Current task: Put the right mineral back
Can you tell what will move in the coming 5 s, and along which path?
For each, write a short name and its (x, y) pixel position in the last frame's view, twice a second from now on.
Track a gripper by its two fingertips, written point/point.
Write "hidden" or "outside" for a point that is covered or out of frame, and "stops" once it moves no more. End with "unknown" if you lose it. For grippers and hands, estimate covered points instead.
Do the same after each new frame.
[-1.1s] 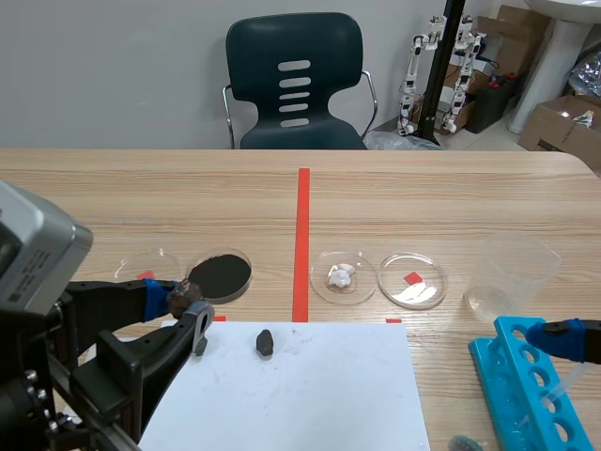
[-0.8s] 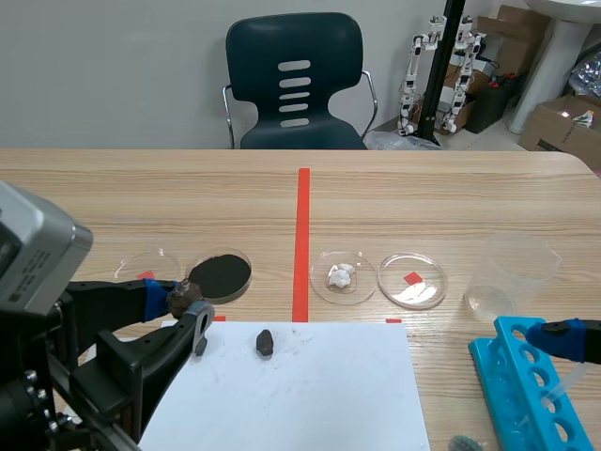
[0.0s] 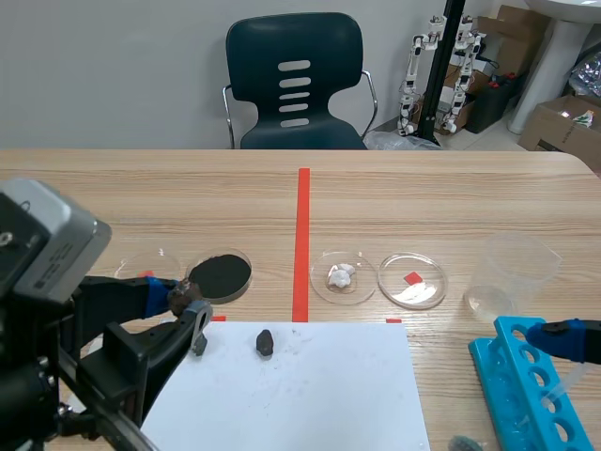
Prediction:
brown mineral rock: (185, 298) (243, 307) hidden hidden hidden hidden hidden hidden hidden hidden hidden
robot's left gripper: (185, 303)/(200, 314) (240, 310)/(252, 321) (323, 322)/(335, 330) (332, 317)/(344, 323) (357, 334)/(370, 339) (336, 333)/(348, 338) (354, 348)/(366, 354) (353, 347)/(371, 357) (334, 333)/(398, 363) stops

